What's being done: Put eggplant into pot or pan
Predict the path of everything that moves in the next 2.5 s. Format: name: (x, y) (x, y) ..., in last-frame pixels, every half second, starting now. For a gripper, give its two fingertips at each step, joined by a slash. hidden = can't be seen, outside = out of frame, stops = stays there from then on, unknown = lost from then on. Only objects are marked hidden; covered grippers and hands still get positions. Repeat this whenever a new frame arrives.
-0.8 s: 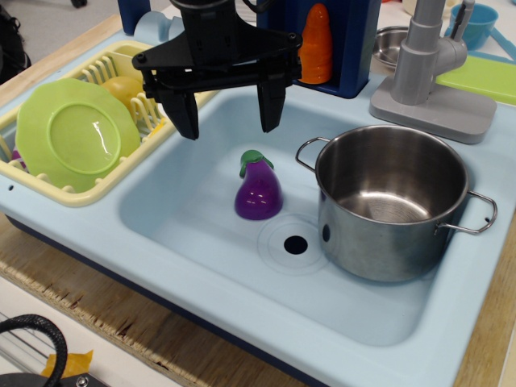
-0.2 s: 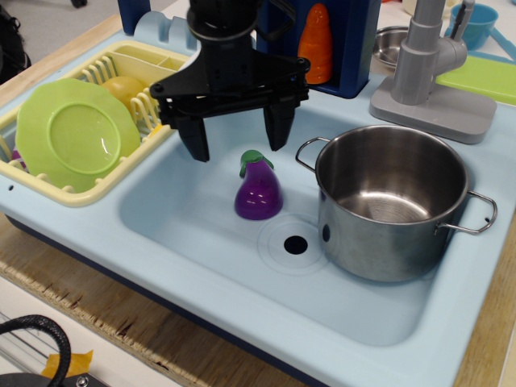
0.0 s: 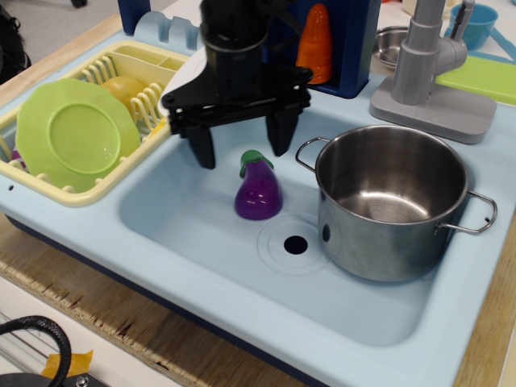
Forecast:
purple toy eggplant: (258, 188) (261, 188) (264, 187) (260, 156) (294, 96) (347, 113)
black robot gripper: (209, 168)/(280, 155) (228, 189)/(294, 175) (242, 201)/(299, 187) (234, 166)/(288, 154) (263, 108)/(322, 95) (310, 121)/(377, 106)

